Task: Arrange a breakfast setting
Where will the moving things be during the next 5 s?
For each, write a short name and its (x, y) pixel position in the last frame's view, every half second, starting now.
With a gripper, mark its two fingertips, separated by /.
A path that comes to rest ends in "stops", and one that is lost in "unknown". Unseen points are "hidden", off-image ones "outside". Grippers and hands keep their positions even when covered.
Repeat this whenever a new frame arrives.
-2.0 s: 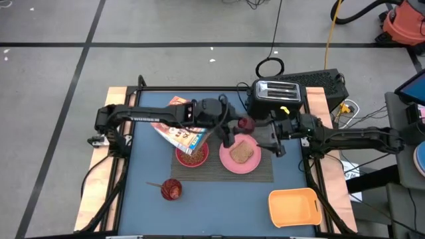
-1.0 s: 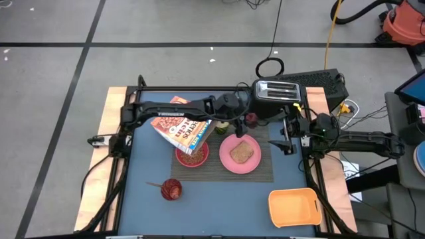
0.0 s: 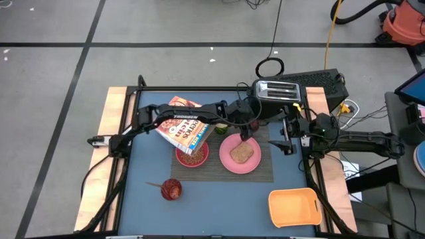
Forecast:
robot's left gripper: (251, 120)/(254, 127) (250, 120)/(253, 128) (249, 121)/(253, 129) (250, 120)/(254, 129) (251, 119)/(254, 129) (250, 119)/(255, 129) (250, 118)/(255, 130) (252, 112)/(257, 124) (235, 113)/(238, 127) (195, 138)/(200, 152) (169, 164)/(176, 178)

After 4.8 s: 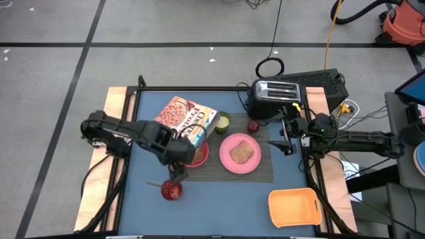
copper spoon: (163, 187) (163, 187) (163, 187) (163, 187) (163, 187) (164, 187) (166, 187) (168, 186) (169, 181) (170, 173) (176, 166)
red ribbed glass cup: (171, 190) (171, 190) (171, 190) (171, 190) (171, 190) (172, 190) (176, 190) (179, 190) stops
robot's left gripper: (174, 156)/(181, 170) (159, 171)/(166, 185) (153, 173)/(158, 188) (149, 175)/(153, 189) (148, 179)/(150, 186) (147, 184)/(147, 186) (147, 186)/(147, 186) (152, 189)/(152, 189) (150, 188)/(150, 188) (148, 180)/(148, 180) (154, 173)/(154, 173)

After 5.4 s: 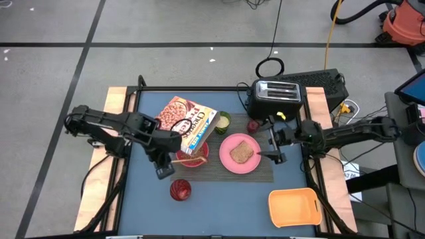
copper spoon: (187, 160) (205, 153) (223, 146) (231, 145) (233, 145) (233, 144) (232, 142) (232, 144) (231, 143) (228, 140) (220, 134)
robot's left gripper: (167, 168)/(167, 168) (185, 161)/(185, 162) (203, 157)/(203, 157) (209, 155)/(209, 155) (211, 154)/(211, 154) (211, 154)/(211, 154) (211, 152)/(211, 152) (211, 150)/(211, 150) (211, 149)/(211, 151) (210, 147)/(210, 150) (211, 138)/(212, 146)
robot's right gripper: (258, 152)/(252, 132) (248, 157)/(246, 138) (241, 150)/(241, 131) (234, 149)/(233, 127) (237, 149)/(236, 129) (238, 150)/(236, 130) (238, 146)/(236, 134) (237, 141)/(236, 138) (236, 139)/(236, 138) (231, 134)/(231, 133) (222, 132)/(222, 131)

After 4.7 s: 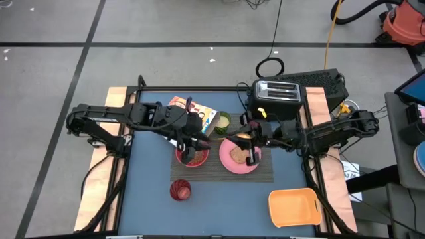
copper spoon: (226, 138) (217, 132) (215, 134) (216, 128) (219, 125) (221, 124) (223, 123) (223, 122) (213, 122) (197, 123) (181, 124)
robot's left gripper: (210, 142)/(210, 149) (214, 140)/(214, 148) (214, 142)/(215, 150) (211, 130)/(215, 137) (211, 116)/(215, 124) (218, 110)/(222, 117) (219, 112)/(221, 114) (220, 113)/(220, 114) (219, 112)/(220, 113) (218, 111)/(219, 112) (193, 120)/(193, 121)
robot's right gripper: (227, 133)/(227, 132) (221, 131)/(220, 130) (219, 135)/(219, 135) (220, 125)/(220, 125) (224, 115)/(224, 114) (227, 109)/(227, 109) (227, 109)/(227, 109) (227, 110)/(227, 109) (226, 111)/(227, 108) (225, 115)/(228, 108) (231, 116)/(235, 107)

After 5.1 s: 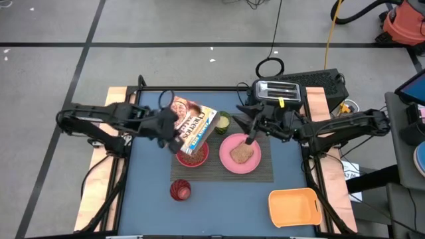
copper spoon: (177, 124) (167, 149) (157, 174) (159, 173) (163, 169) (165, 166) stops
robot's left gripper: (183, 129)/(184, 130) (152, 160)/(153, 160) (151, 184)/(152, 184) (155, 178)/(155, 179) (164, 175)/(165, 175) (166, 171)/(167, 171) (165, 170)/(169, 170) (163, 172)/(167, 173) (161, 168)/(165, 169) (170, 150)/(171, 154) (166, 129)/(166, 135)
robot's right gripper: (232, 116)/(236, 107) (234, 115)/(238, 107) (234, 115)/(238, 107) (234, 115)/(238, 107) (234, 115)/(238, 107) (234, 115)/(238, 107) (234, 115)/(238, 107) (234, 115)/(238, 107) (234, 115)/(238, 107) (246, 117)/(249, 107) (266, 122)/(266, 110)

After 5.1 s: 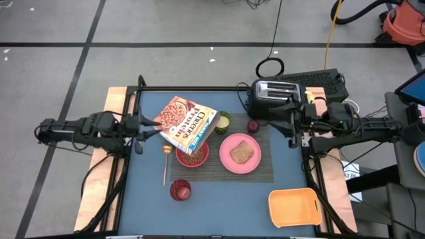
robot's right gripper: (268, 122)/(268, 110) (271, 127)/(271, 116) (270, 129)/(270, 118) (271, 129)/(271, 118) (272, 134)/(272, 123) (273, 135)/(273, 125) (271, 136)/(272, 126) (269, 137)/(270, 127) (265, 141)/(267, 132) stops

